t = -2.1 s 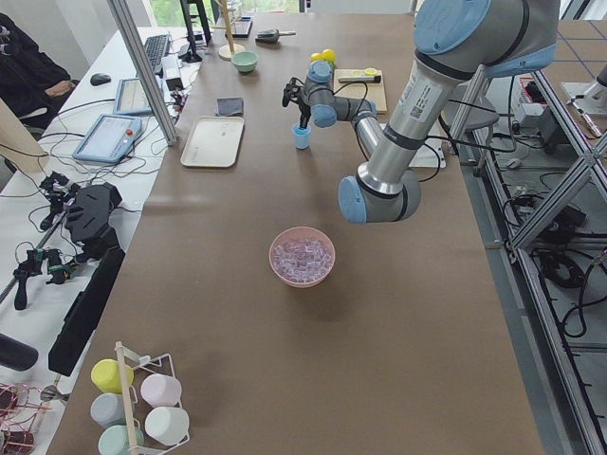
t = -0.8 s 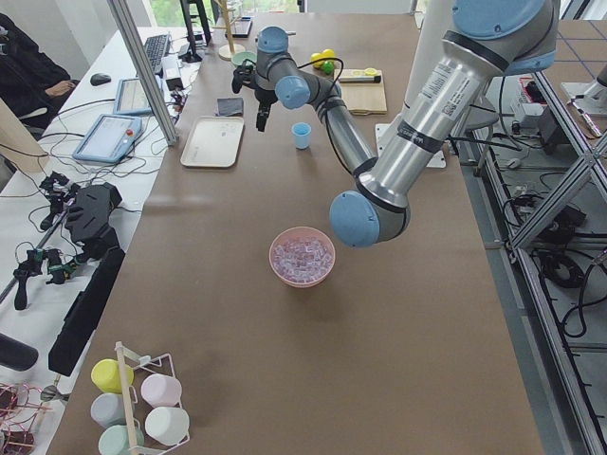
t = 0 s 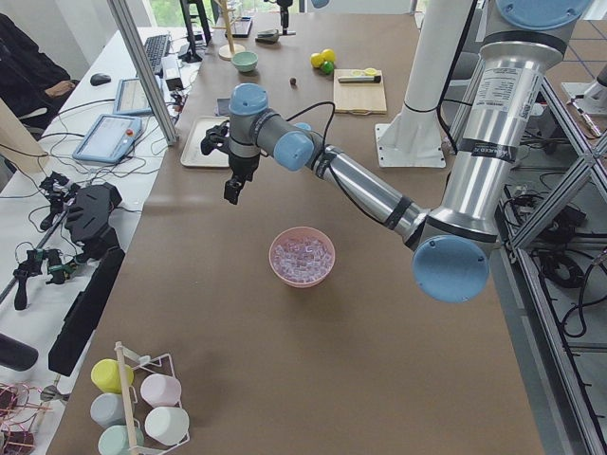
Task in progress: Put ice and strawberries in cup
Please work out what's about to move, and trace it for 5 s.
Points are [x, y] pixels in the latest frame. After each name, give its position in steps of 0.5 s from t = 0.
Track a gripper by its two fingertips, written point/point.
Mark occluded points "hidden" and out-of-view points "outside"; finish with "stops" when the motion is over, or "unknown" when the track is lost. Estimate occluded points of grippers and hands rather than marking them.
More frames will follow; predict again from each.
small red strawberry: [293, 82] [293, 82] [293, 82] [293, 82] [293, 82] [293, 82] [293, 82] [288, 78] [279, 73] [286, 104] [300, 118]
robot's left gripper: [234, 203]/[248, 182] [229, 211]/[243, 189] [228, 212]/[242, 190] [228, 211]/[242, 189] [228, 211]/[242, 189] [228, 211]/[242, 188] [227, 209]/[242, 187] [227, 208]/[242, 186] [226, 210]/[240, 187] [224, 211]/[236, 185] [226, 222]/[235, 194]
robot's right gripper: [284, 35]/[283, 27] [287, 63]/[285, 54] [288, 75]/[284, 66] [291, 81]/[288, 72] [293, 83]/[289, 74] [292, 84]/[290, 76] [291, 84]/[290, 78] [288, 79]/[287, 76] [276, 73]/[275, 71] [281, 104]/[280, 101] [298, 124]/[297, 121]

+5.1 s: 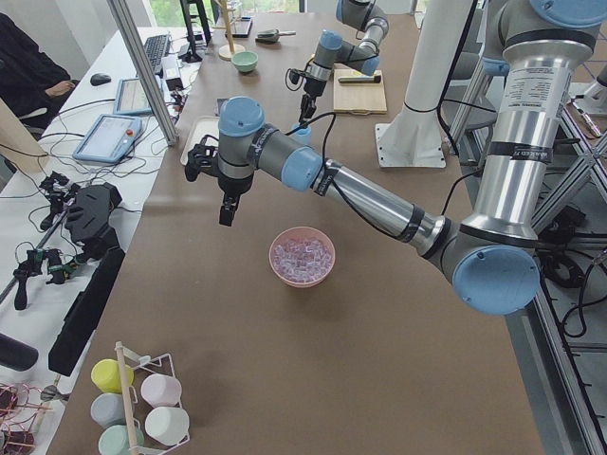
robot's left gripper: [227, 224]/[236, 196] [231, 229]/[240, 200] [232, 229]/[241, 201] [232, 230]/[241, 202] [231, 229]/[240, 201] [231, 232]/[240, 203] [223, 264]/[236, 235] [229, 324]/[239, 289] [241, 328]/[247, 292] [243, 321]/[249, 287] [246, 323]/[252, 289]
robot's right gripper: [299, 125]/[298, 122] [299, 125]/[298, 122] [299, 124]/[298, 121] [298, 120]/[295, 111] [277, 97]/[276, 89] [263, 57]/[263, 47] [273, 13]/[272, 0] outside outside [301, 3]/outside [298, 7]/outside

